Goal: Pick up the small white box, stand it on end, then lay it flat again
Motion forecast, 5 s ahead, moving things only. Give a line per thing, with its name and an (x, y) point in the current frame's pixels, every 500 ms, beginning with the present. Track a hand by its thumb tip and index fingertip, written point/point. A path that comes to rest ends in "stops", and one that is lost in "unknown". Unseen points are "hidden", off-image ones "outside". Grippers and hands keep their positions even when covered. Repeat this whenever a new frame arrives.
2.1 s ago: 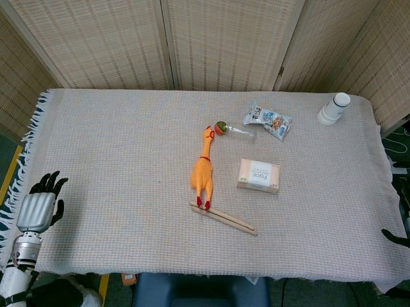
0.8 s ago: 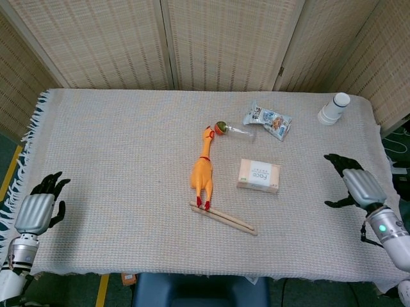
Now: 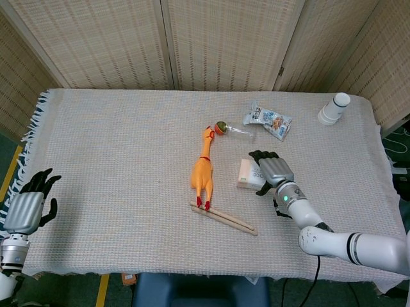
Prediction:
small white tissue box: (259, 176) (259, 176) (259, 176) (259, 175) (256, 174) (258, 170) (272, 160) (274, 166) (277, 174) (280, 178) (282, 178)
right robot hand: (256, 193)/(249, 153) (254, 185)/(250, 146) (247, 187)/(242, 154) (245, 186)/(241, 158) (243, 182)/(241, 156) (249, 174)/(251, 148) (269, 162)/(277, 137) (272, 167)/(279, 143) (275, 177)/(281, 152) (280, 185)/(285, 158) (287, 189)/(293, 153)

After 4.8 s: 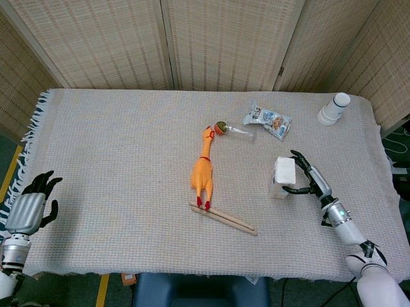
small white tissue box: (282, 178) (283, 179) (283, 179) (283, 179) (283, 179) (283, 179) (283, 179) (279, 175) (272, 159) (263, 155) (255, 160)
right robot hand: (283, 187)/(289, 158) (293, 191)/(299, 146) (290, 194)/(293, 148) (290, 189)/(286, 147) (289, 188)/(283, 148) (292, 190)/(287, 152) (288, 189)/(283, 153) (282, 184)/(278, 153) (279, 169)/(280, 140) (274, 165)/(277, 138) (267, 169)/(270, 144)

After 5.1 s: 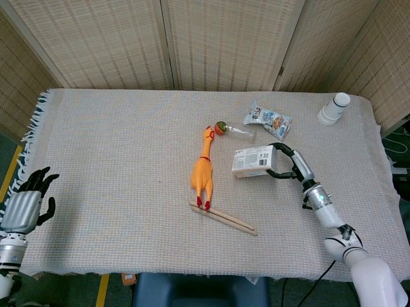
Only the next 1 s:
small white tissue box: (254, 161) (257, 167) (261, 170)
right robot hand: (266, 170)/(268, 145) (270, 176)/(271, 152) (274, 182)/(274, 155)

